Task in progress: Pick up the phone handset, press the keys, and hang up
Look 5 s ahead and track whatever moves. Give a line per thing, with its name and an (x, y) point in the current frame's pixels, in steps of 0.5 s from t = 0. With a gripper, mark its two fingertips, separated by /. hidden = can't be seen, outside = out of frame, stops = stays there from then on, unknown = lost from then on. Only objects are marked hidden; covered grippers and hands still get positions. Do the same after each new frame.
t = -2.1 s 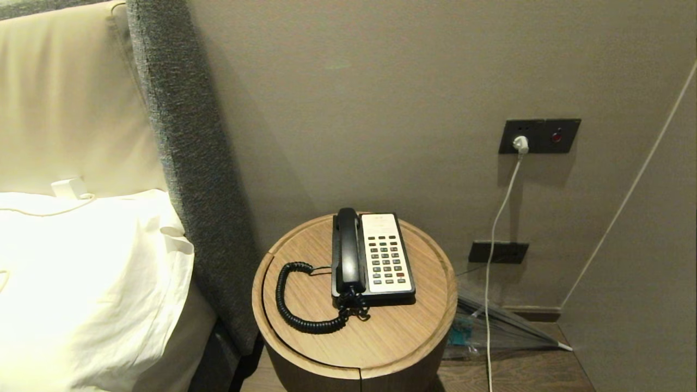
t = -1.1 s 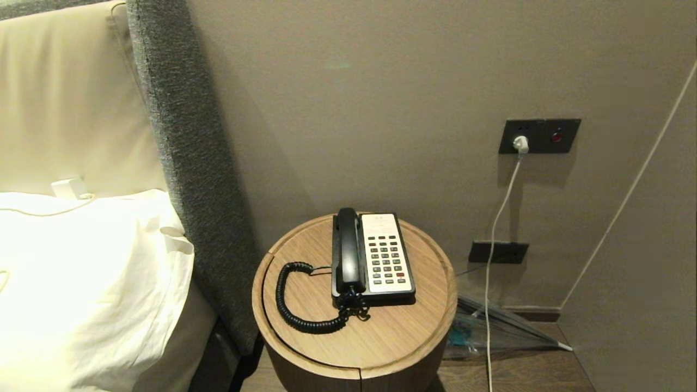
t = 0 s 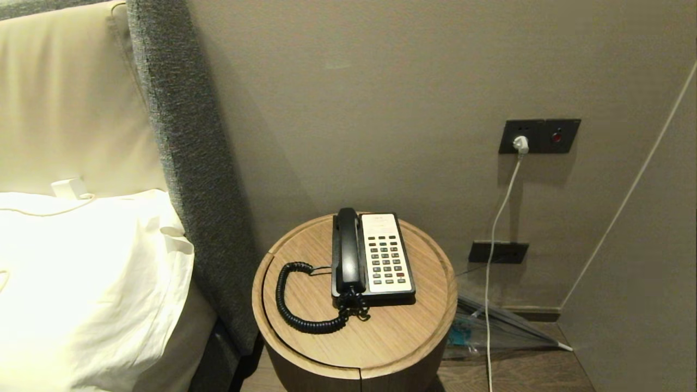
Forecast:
black phone handset: (348, 252) (348, 252) (348, 251) (348, 247) (348, 243) (348, 239) stops

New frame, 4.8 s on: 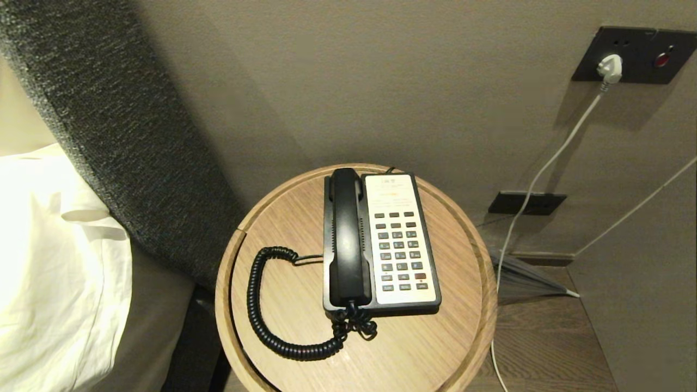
robot's left gripper: outside (143, 172)/(144, 171) (256, 171)/(258, 170) (301, 190)/(309, 189) (308, 201)/(353, 204) (313, 212)/(377, 226) (304, 224)/(380, 227) (308, 240)/(385, 251) (302, 243)/(378, 256) (305, 239)/(377, 250) (307, 232)/(377, 240)

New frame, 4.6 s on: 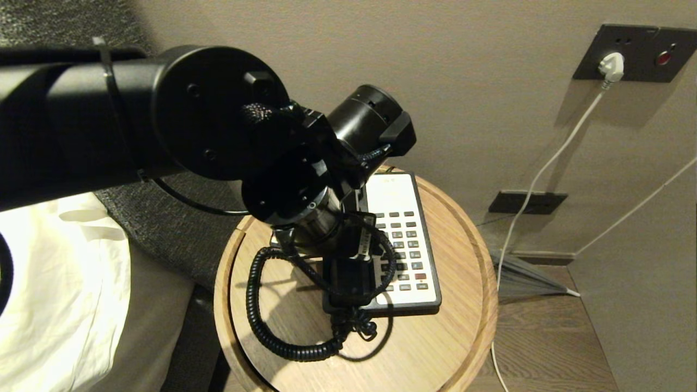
black phone handset: (348, 237) (348, 237) (348, 237) (348, 237) (346, 239) (341, 237) (331, 232) (321, 226) (311, 216) (268, 206) (187, 194)
robot's left gripper: (303, 238)/(374, 249) (309, 230)/(380, 237) (310, 230)/(381, 236) (327, 231)/(363, 234) (331, 231)/(359, 233) (329, 226)/(358, 228) (323, 218)/(353, 218) (319, 212)/(349, 212) (307, 199)/(338, 197) (282, 184)/(314, 177) (221, 169)/(251, 144)

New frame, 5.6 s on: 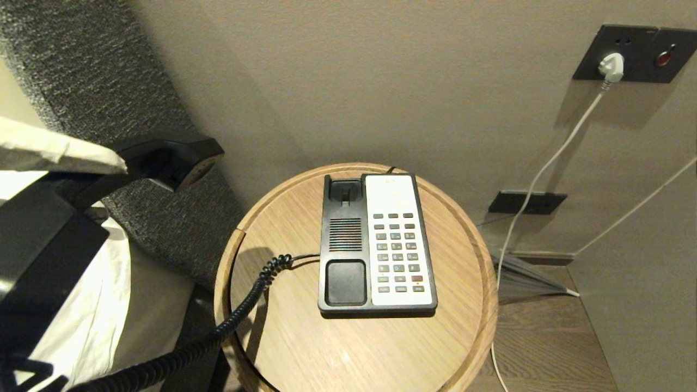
black phone handset: (69, 220) (42, 204) (24, 209) (21, 226) (23, 242) (23, 253) (26, 258) (32, 262) (39, 266) (46, 271) (46, 272)
robot's left gripper: (100, 204)/(115, 158) (35, 210)/(30, 163) outside outside outside outside outside (7, 323)/outside (10, 325)/outside (15, 331)/outside (17, 328)/(0, 292)
robot's right gripper: outside outside outside outside outside outside outside outside (529, 207)/(530, 207) (458, 208)/(460, 208) (429, 222)/(430, 222)

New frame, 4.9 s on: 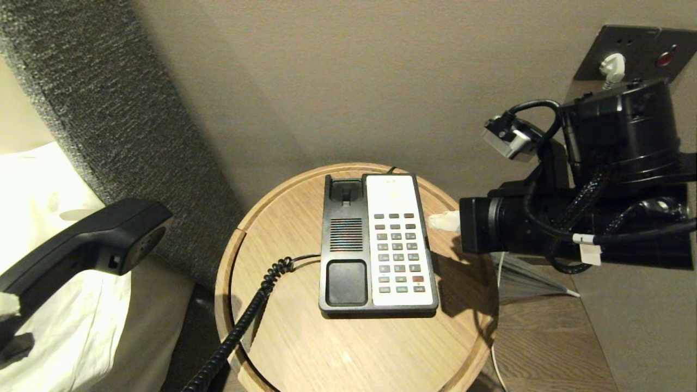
robot's right gripper: (431, 220)/(432, 220) (421, 226)/(422, 226) (418, 231)/(419, 230) (414, 229)/(415, 229) (412, 231)/(413, 231) (411, 234)/(412, 233) (417, 227)/(418, 227) (416, 241)/(417, 241) stops

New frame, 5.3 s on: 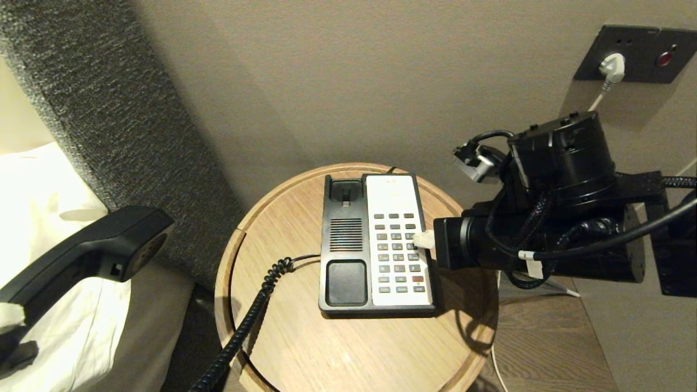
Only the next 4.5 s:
black phone handset: (51, 281) (51, 284) (51, 286) (52, 287) (52, 289) (51, 291) stops
robot's left gripper: (21, 340)/(6, 306) (20, 345)/(5, 312) (20, 345)/(5, 312) (21, 346)/(6, 313) (22, 348)/(8, 314) (20, 350)/(5, 317) (19, 351)/(5, 318) (18, 352)/(2, 320) (18, 352)/(2, 320) (20, 356)/(6, 324)
robot's right gripper: (416, 239)/(418, 239) (421, 251)/(422, 251) (421, 253)/(422, 253) (415, 249)/(416, 249) (412, 251)/(413, 250) (413, 249)/(414, 248) (415, 246)/(416, 246) (416, 252)/(417, 252) stops

